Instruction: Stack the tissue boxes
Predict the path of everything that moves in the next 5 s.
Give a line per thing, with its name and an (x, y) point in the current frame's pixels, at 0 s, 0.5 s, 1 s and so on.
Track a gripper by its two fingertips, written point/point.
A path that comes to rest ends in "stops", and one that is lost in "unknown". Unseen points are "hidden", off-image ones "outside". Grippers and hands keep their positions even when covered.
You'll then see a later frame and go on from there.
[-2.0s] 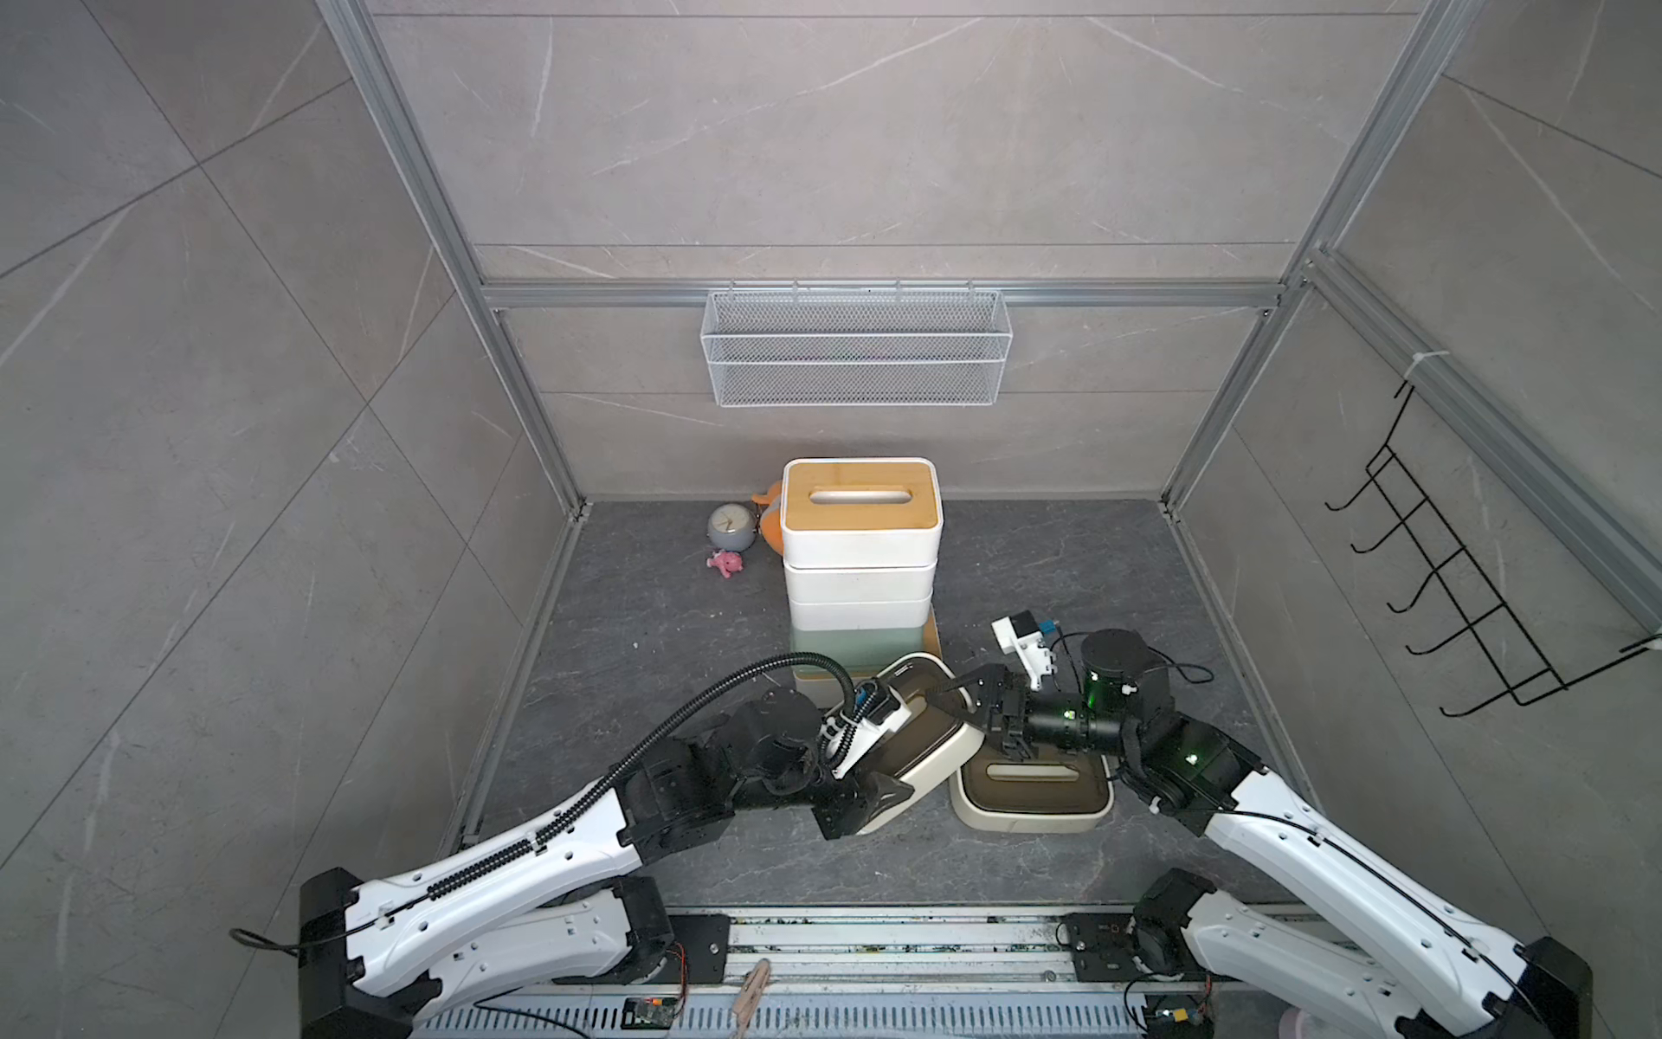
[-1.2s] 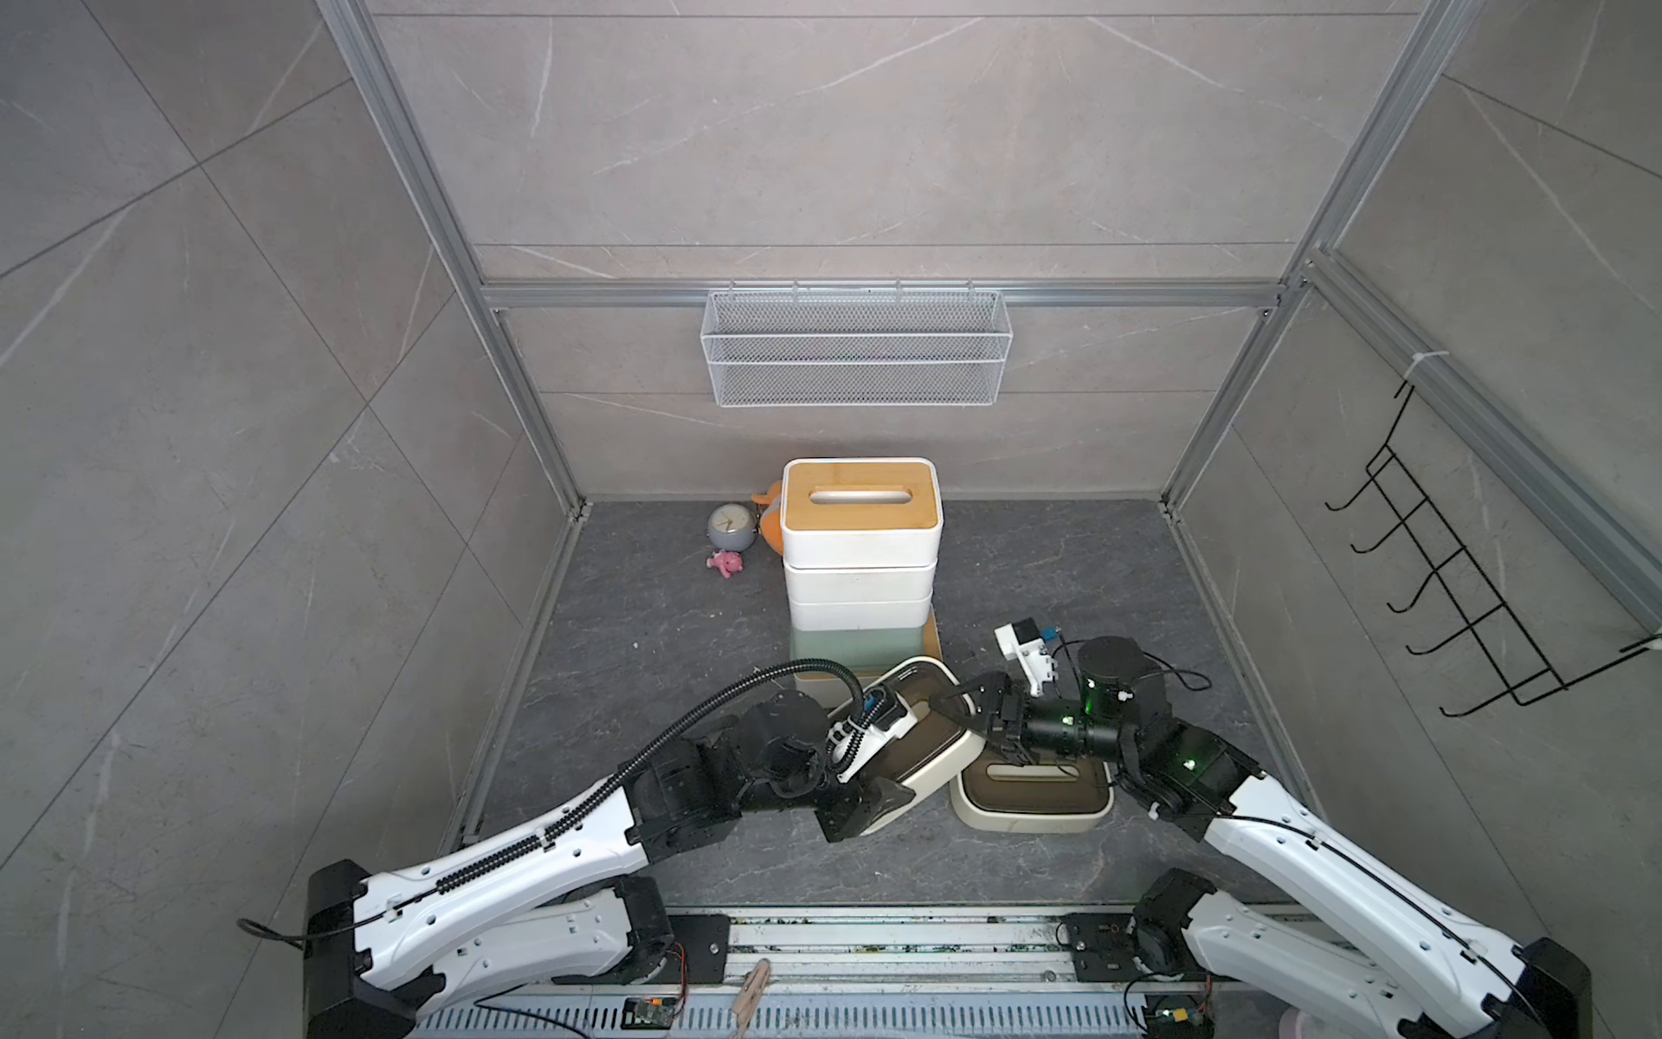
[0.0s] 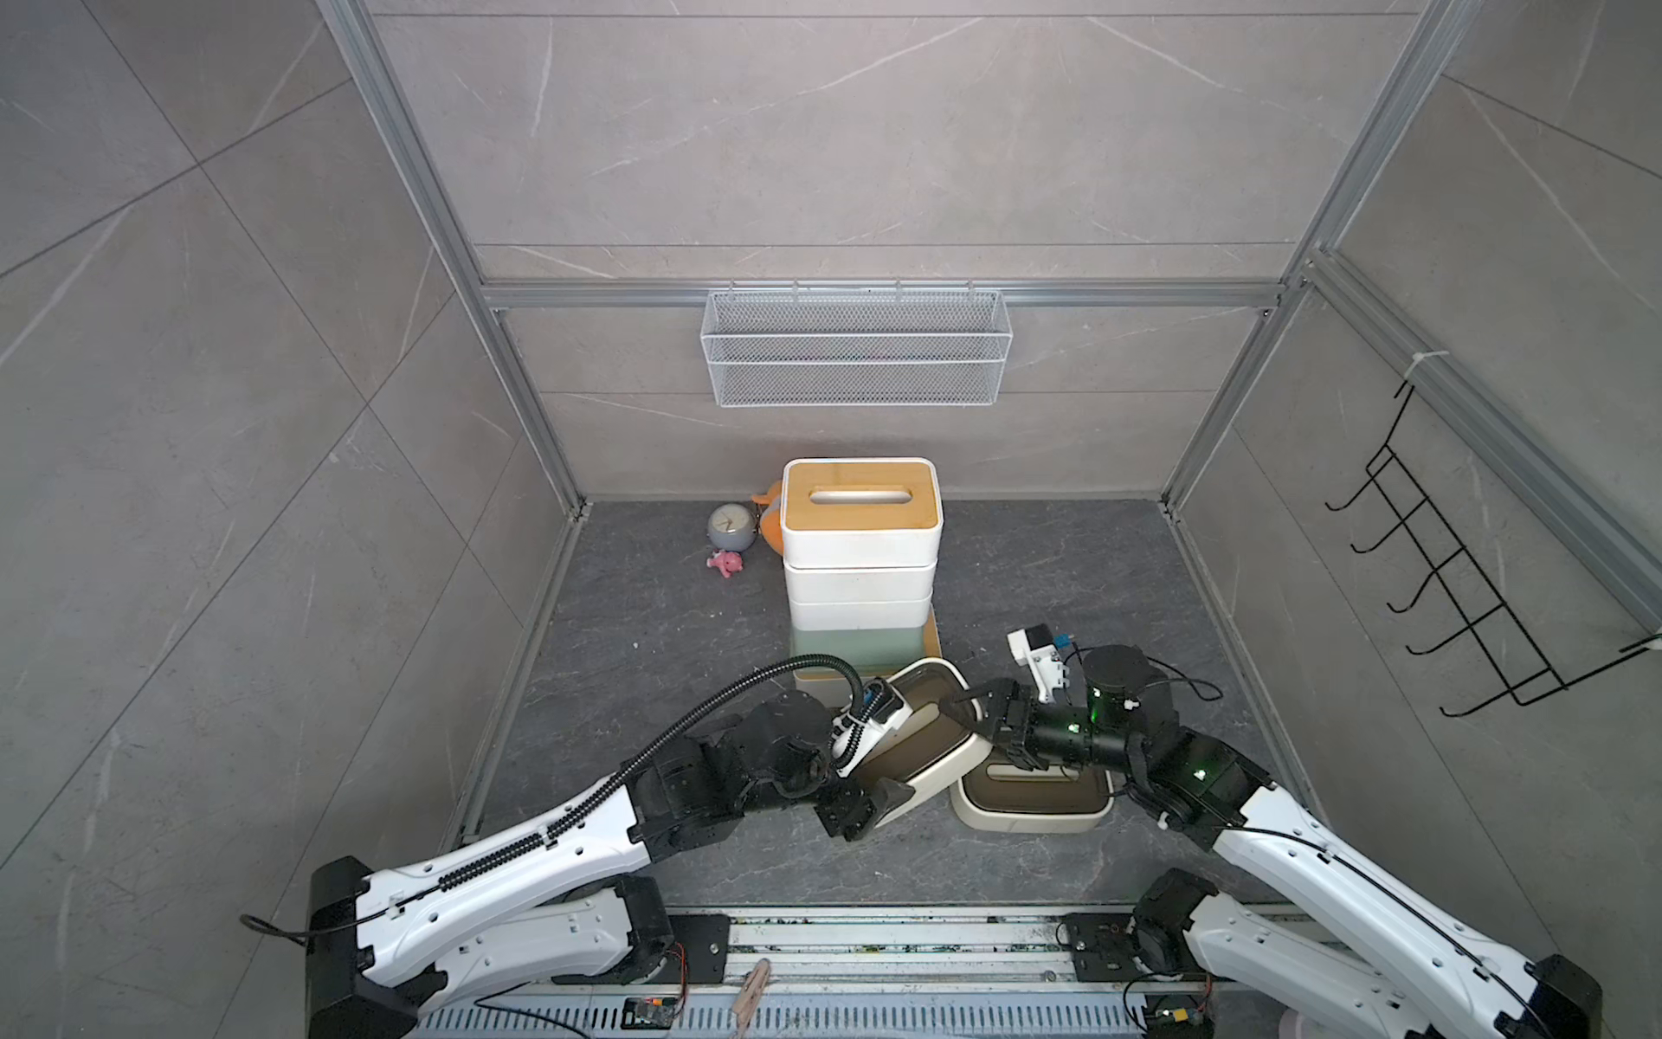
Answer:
cream tissue box with dark lid: (906, 748) (904, 748) (886, 671) (856, 529) (862, 449) (863, 442) (854, 457) stops
robot's left gripper: (875, 740)/(910, 789) (833, 663)/(891, 720) (719, 691)/(785, 740) (719, 700)/(784, 749) (730, 702)/(793, 754) stops
robot's right gripper: (940, 705)/(961, 725) (941, 710)/(963, 728) (950, 654)/(965, 669) (929, 495)/(938, 523) (928, 417)/(938, 462) (926, 415)/(934, 465) (915, 428)/(925, 477) (915, 421)/(925, 477) (914, 422)/(928, 481) (908, 432)/(933, 486) (899, 442)/(937, 488)

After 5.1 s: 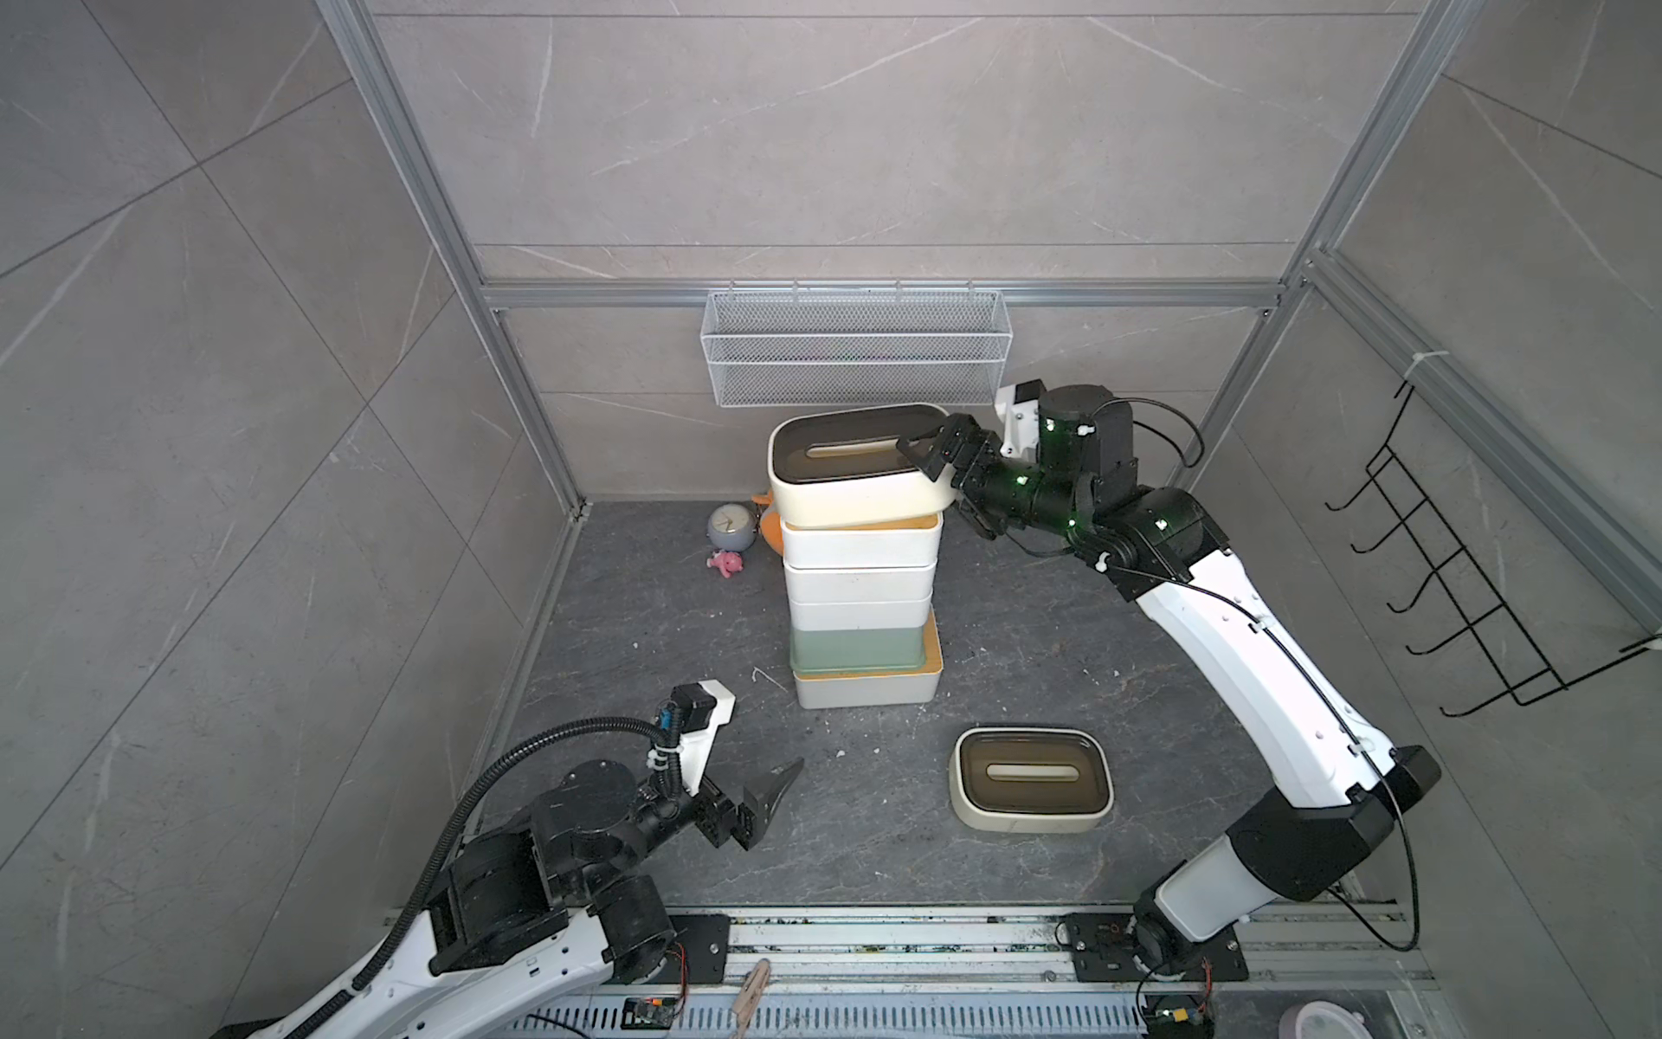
robot's left gripper: (742, 707)/(803, 760) (742, 707)/(803, 760) (757, 703)/(817, 757) (792, 569)/(865, 610) (720, 465)/(777, 447) (759, 460)/(801, 433) (769, 450)/(807, 426) (770, 449)/(808, 424) (728, 479)/(777, 459) (704, 630)/(760, 625) (709, 696)/(764, 691)
robot's right gripper: (900, 443)/(939, 488) (903, 449)/(948, 490) (917, 436)/(964, 478) (938, 425)/(985, 464) (931, 423)/(975, 457) (920, 425)/(963, 458) (918, 425)/(959, 462) (919, 431)/(961, 469) (995, 474)/(1045, 505) (1054, 684)/(1111, 728) (1069, 763)/(1117, 830)

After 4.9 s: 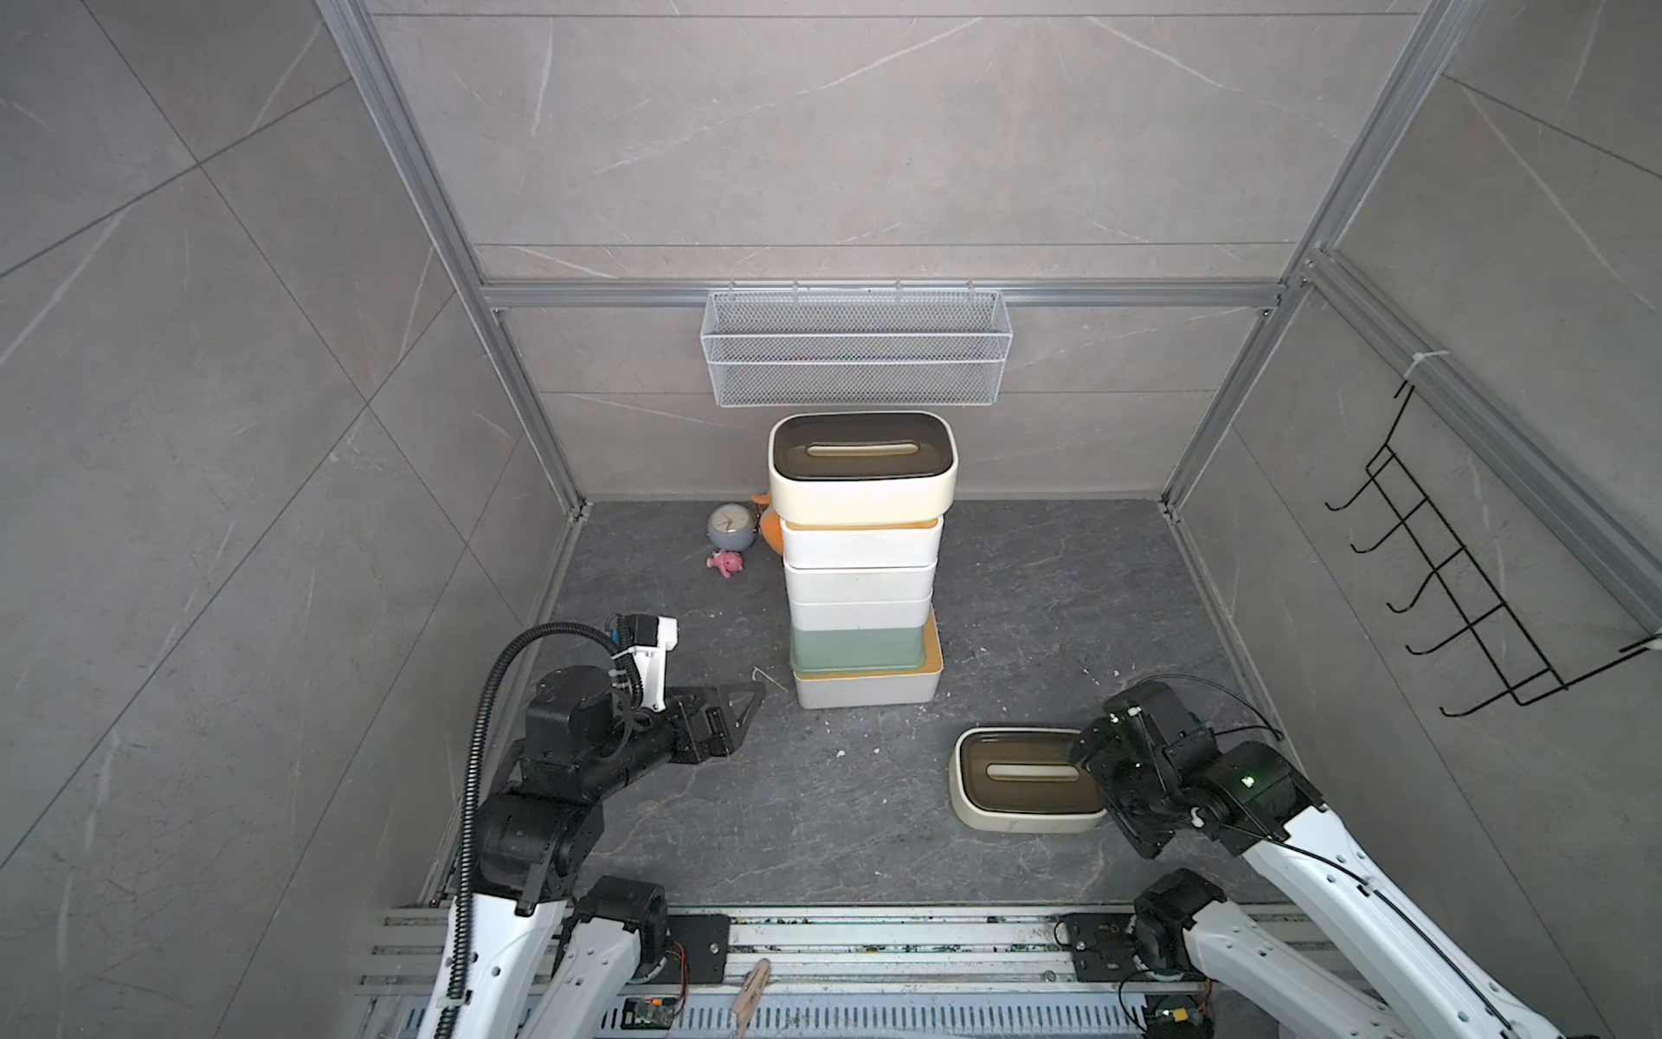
cream tissue box with dark lid: (1031, 779) (1031, 779) (1028, 777) (1028, 777) (1029, 775) (1030, 773) (1030, 770) (1024, 760) (1018, 751) stops
robot's left gripper: (707, 691)/(763, 687) (711, 701)/(766, 696) (712, 706)/(766, 702) (712, 710)/(766, 707) (714, 712)/(767, 710) (723, 710)/(771, 702) (757, 718)/(797, 710) (826, 758)/(875, 772) (878, 752)/(927, 782) (921, 737)/(971, 768) (940, 734)/(989, 760)
robot's right gripper: (1068, 753)/(1118, 818) (1057, 763)/(1097, 830) (1055, 772)/(1088, 835) (1055, 776)/(1084, 838) (1056, 775)/(1079, 830) (1059, 775)/(1079, 827) (1064, 776)/(1079, 819) (1060, 764)/(1073, 805) (1048, 745)/(1060, 785) stops

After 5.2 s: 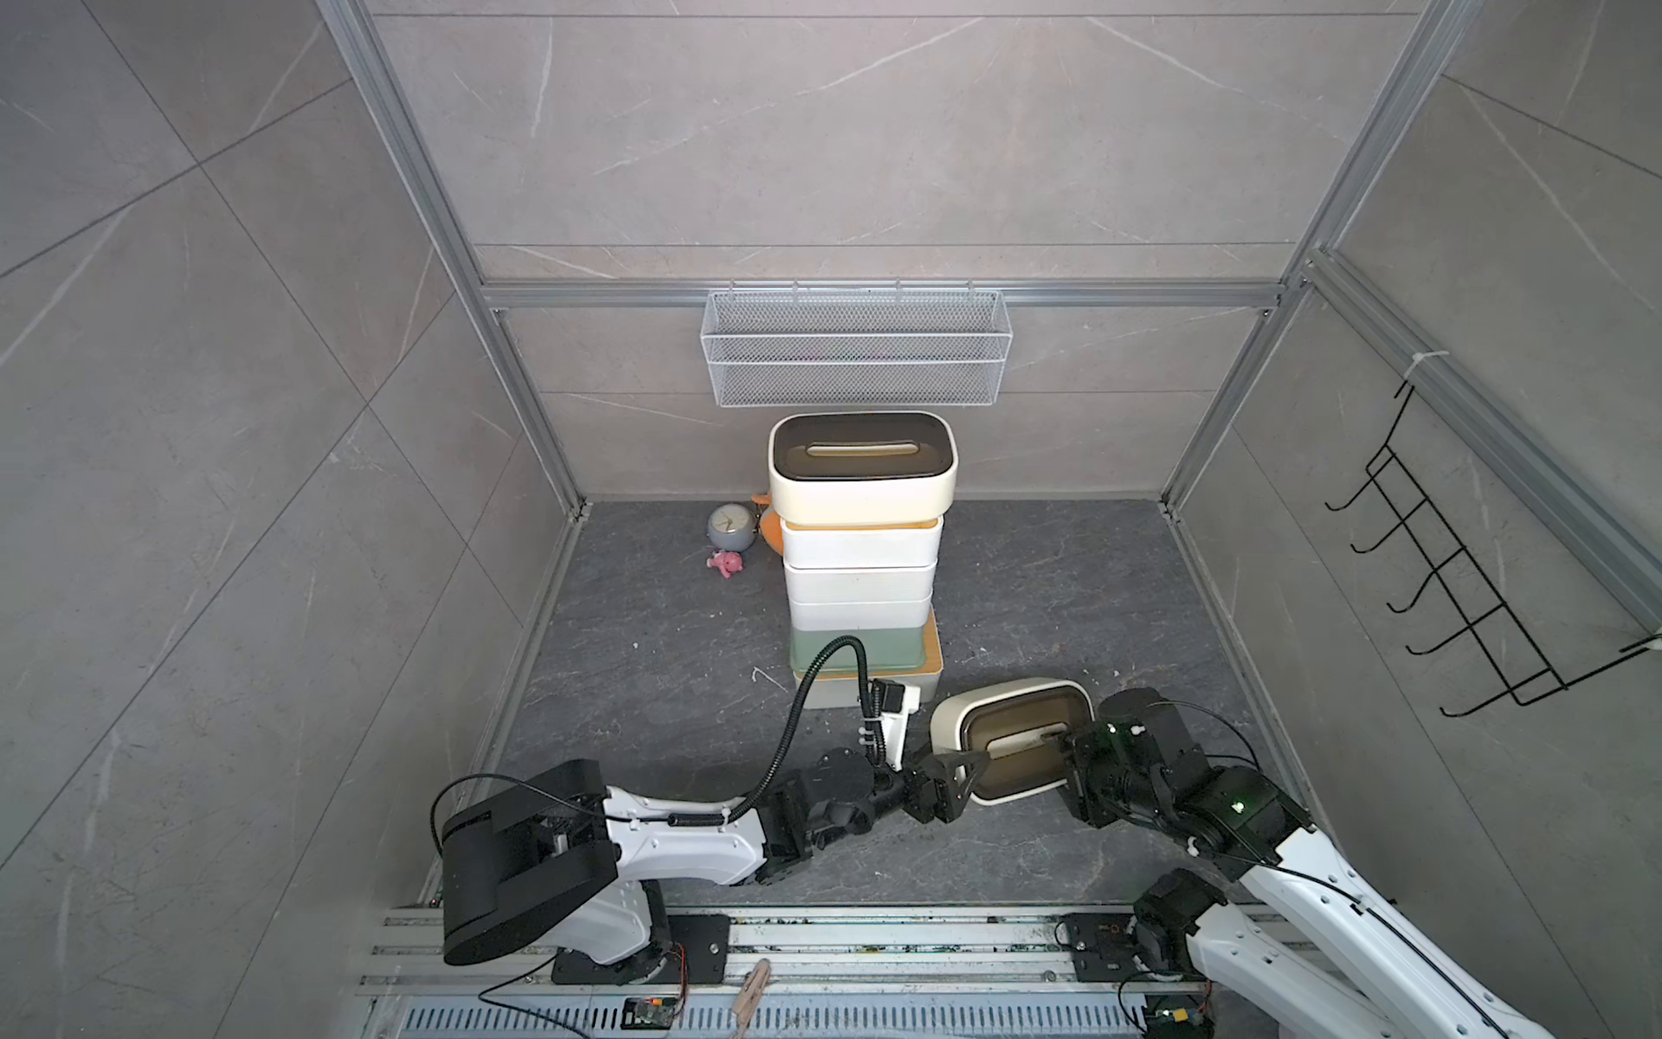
cream tissue box with dark lid: (1013, 740) (1013, 739) (1009, 739) (999, 743) (970, 727) (937, 708) (907, 644) (883, 514) (859, 384) (849, 365) (849, 384)
robot's left gripper: (944, 736)/(990, 759) (950, 737)/(989, 750) (949, 738)/(986, 748) (936, 741)/(974, 747) (902, 742)/(942, 749) (845, 729)/(886, 750) (840, 622)/(889, 651) (862, 473)/(920, 490) (765, 398)/(798, 374) (764, 403)/(780, 363) (766, 423)/(783, 380)
robot's right gripper: (1044, 737)/(1054, 777) (1044, 737)/(1054, 776) (1043, 735)/(1053, 778) (1040, 728)/(1055, 783) (1065, 687)/(1090, 752) (1072, 665)/(1110, 699) (1074, 656)/(1109, 659) (1068, 669)/(1094, 658) (1054, 663)/(1078, 654) (1050, 662)/(1072, 655) (1045, 664)/(1065, 662)

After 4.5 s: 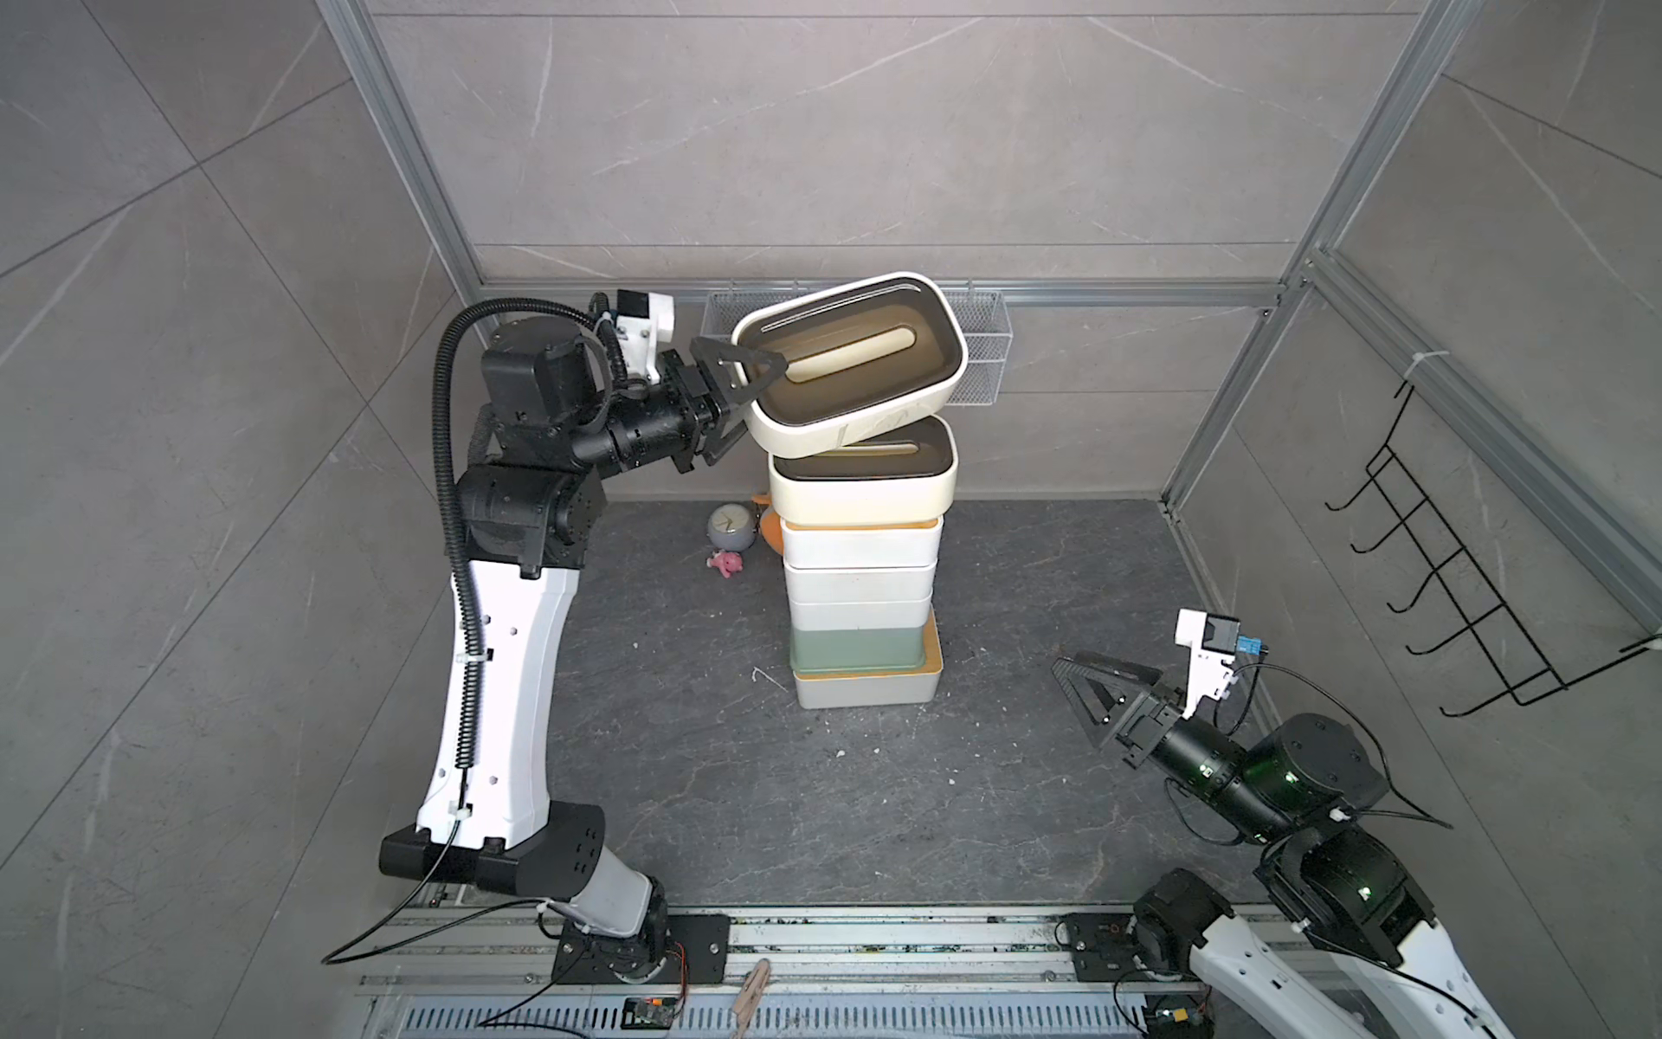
cream tissue box with dark lid: (849, 364) (849, 383) (849, 401) (852, 404) (856, 405) (857, 408) (851, 409) stops
robot's left gripper: (765, 402)/(781, 363) (766, 422)/(783, 379) (771, 437)/(788, 395) (783, 439)/(796, 395) (780, 438)/(793, 395) (780, 441)/(794, 392) (772, 440)/(792, 390) (764, 448)/(790, 395) stops
robot's right gripper: (1051, 662)/(1073, 655) (1045, 664)/(1065, 662) (1044, 665)/(1063, 666) (1044, 666)/(1062, 667) (1039, 663)/(1056, 666) (1034, 659)/(1051, 663) (1036, 637)/(1054, 640) (1041, 605)/(1061, 602) (1038, 568)/(1063, 560) (1029, 555)/(1056, 547) (1028, 549)/(1055, 541)

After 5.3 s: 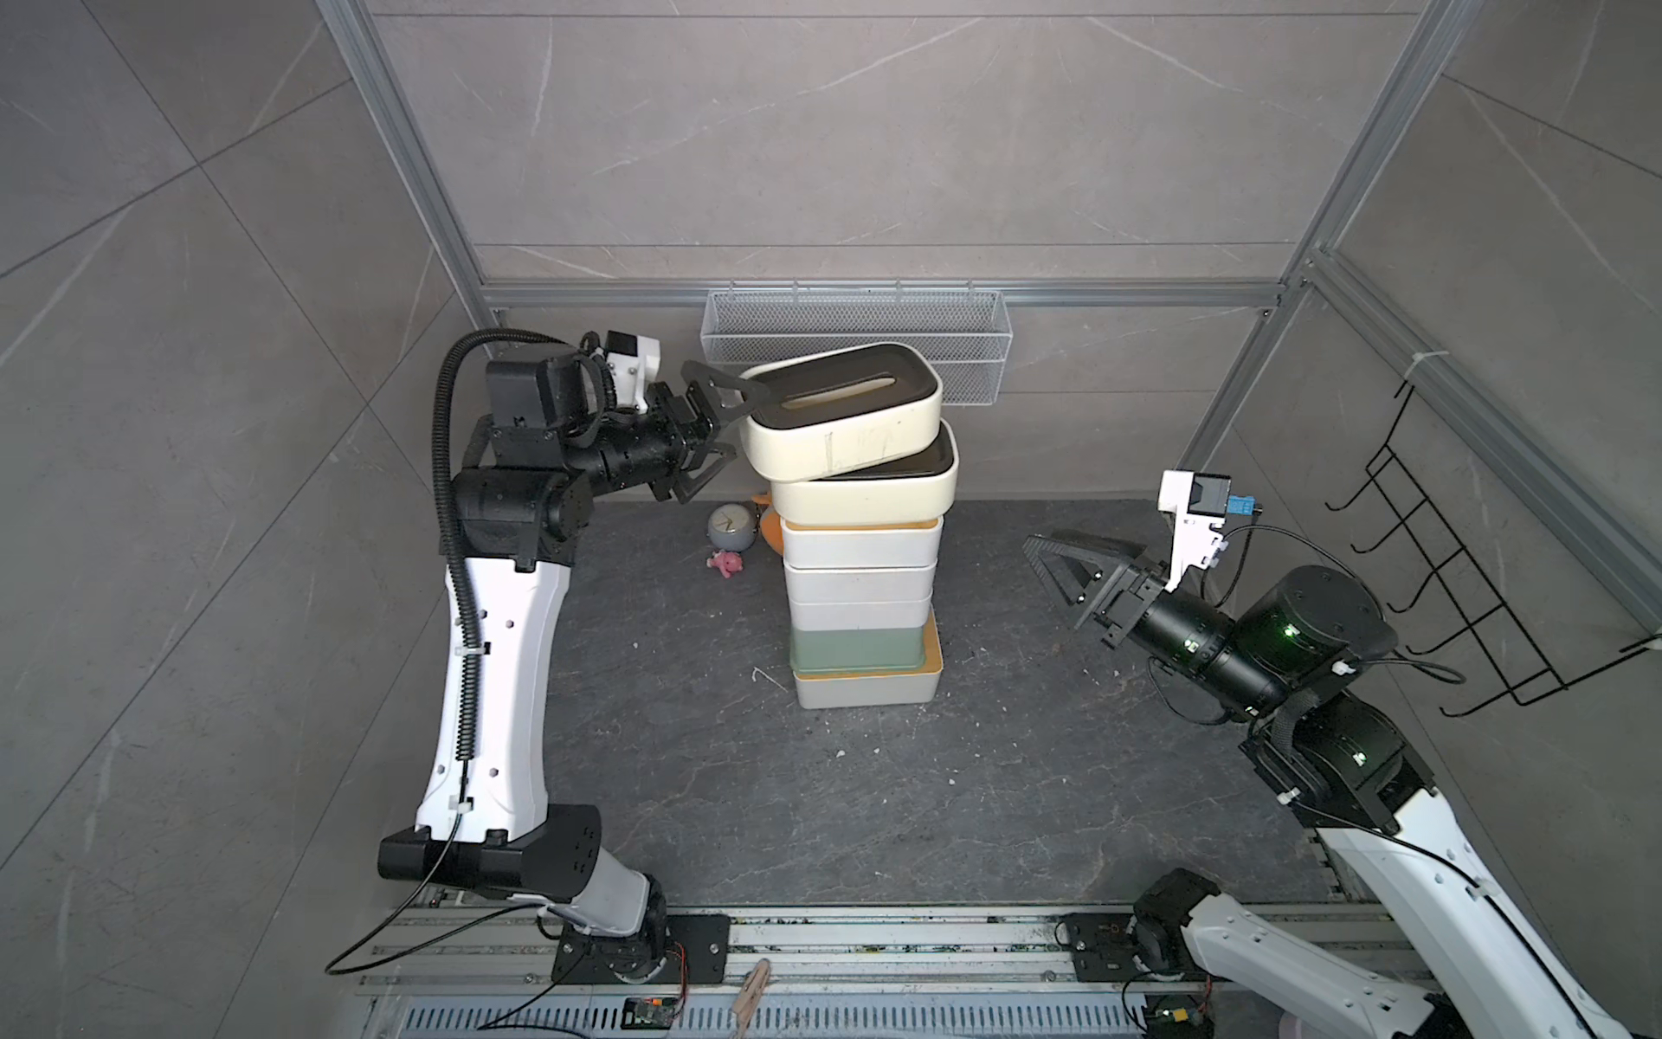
robot's left gripper: (734, 449)/(764, 393) (699, 466)/(733, 415) (703, 437)/(733, 389) (736, 420)/(766, 373) (747, 412)/(780, 365) (756, 415)/(792, 370) (739, 417)/(780, 370) (751, 409)/(791, 363) (763, 412)/(801, 367) (765, 413)/(803, 368) (731, 410)/(781, 372)
robot's right gripper: (1023, 542)/(1051, 534) (990, 462)/(1023, 459) (942, 375)/(977, 379) (905, 379)/(941, 383) (907, 385)/(942, 387) (930, 401)/(968, 403) (916, 380)/(959, 388) (910, 387)/(951, 396) (919, 396)/(960, 405) (924, 406)/(965, 415) (967, 400)/(1013, 409)

